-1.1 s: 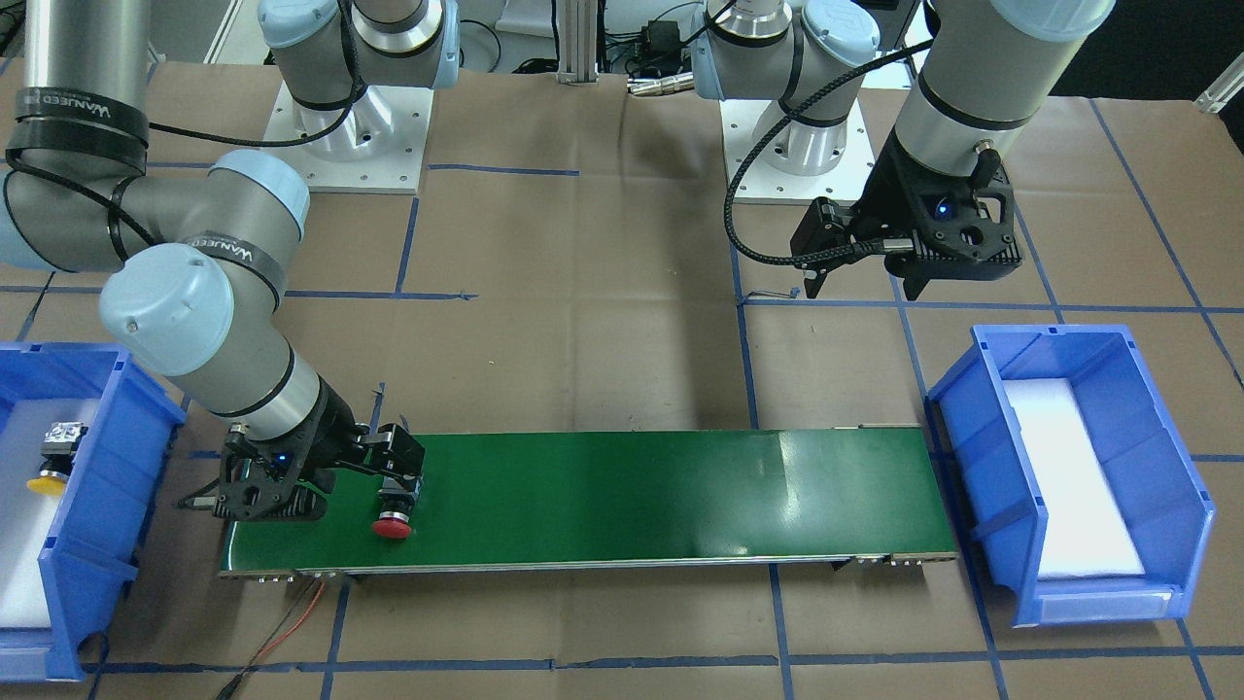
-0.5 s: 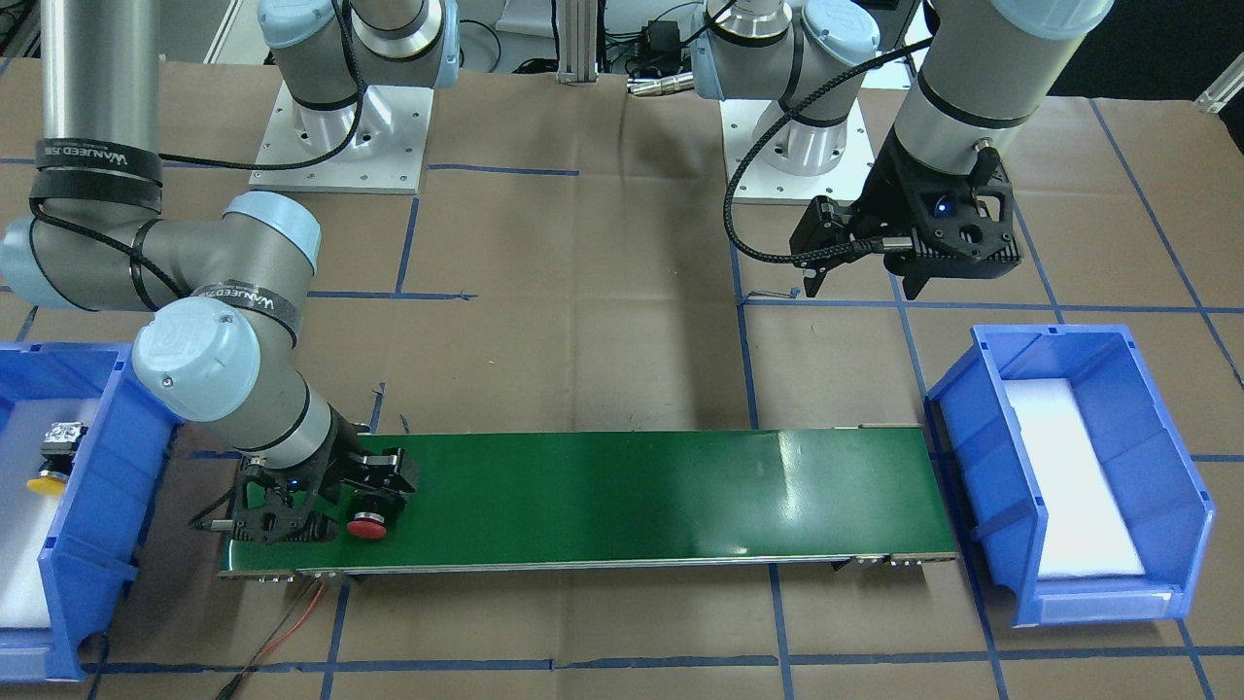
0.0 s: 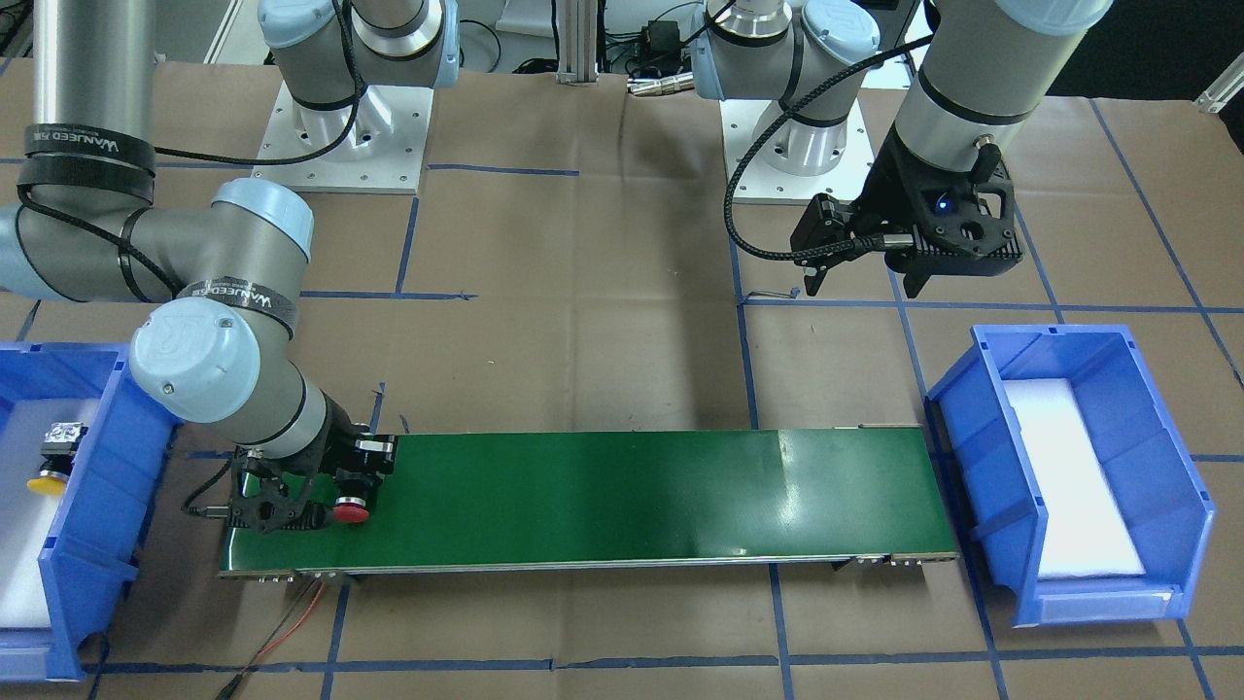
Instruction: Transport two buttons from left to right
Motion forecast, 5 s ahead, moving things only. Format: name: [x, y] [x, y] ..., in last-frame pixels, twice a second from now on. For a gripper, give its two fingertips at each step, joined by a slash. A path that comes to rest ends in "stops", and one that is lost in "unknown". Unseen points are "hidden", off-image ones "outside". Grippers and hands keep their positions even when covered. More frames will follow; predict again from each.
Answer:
red push button: [354, 498] [237, 466] [120, 433] hidden hidden hidden hidden hidden [18, 558] stops
robot's right gripper: [376, 470]/[342, 468] [329, 445]/[291, 443] [163, 405]/[119, 402] [11, 393]/outside outside outside [25, 525]/outside [36, 535]/outside [49, 547]/outside outside outside

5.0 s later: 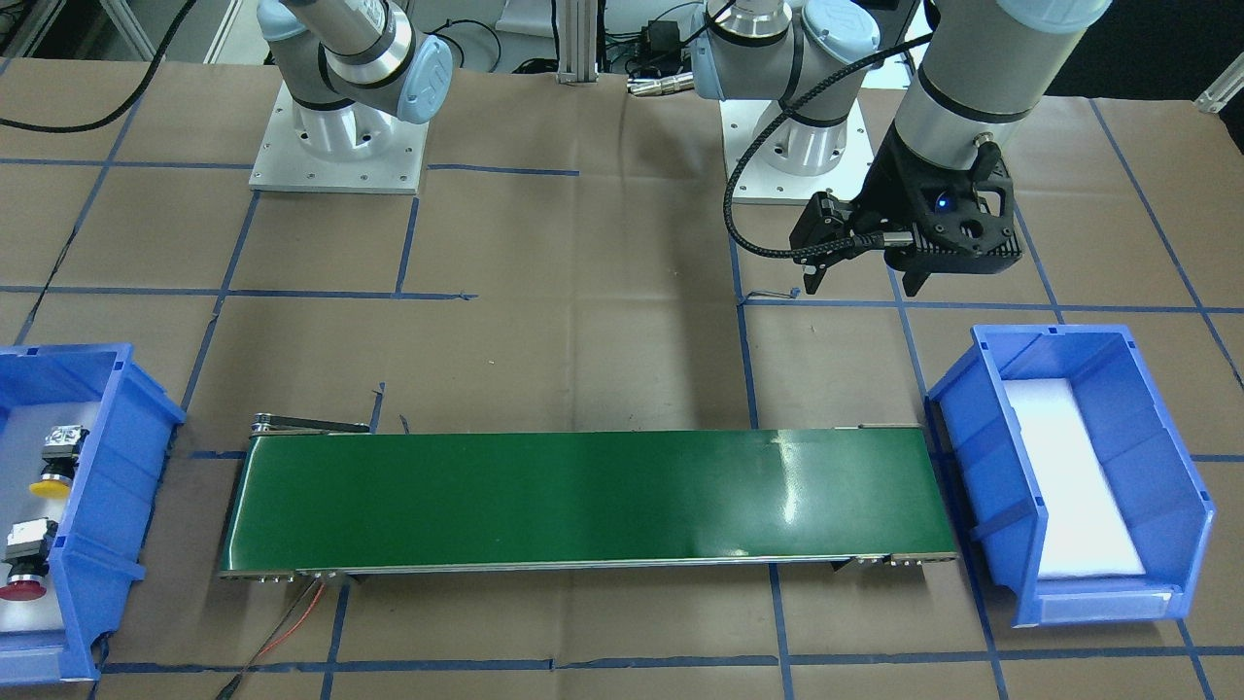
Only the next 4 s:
robot's right gripper: outside [93, 419]/outside [306, 348]/[199, 332] [361, 248]/[257, 232] [374, 217]/[271, 203] stops

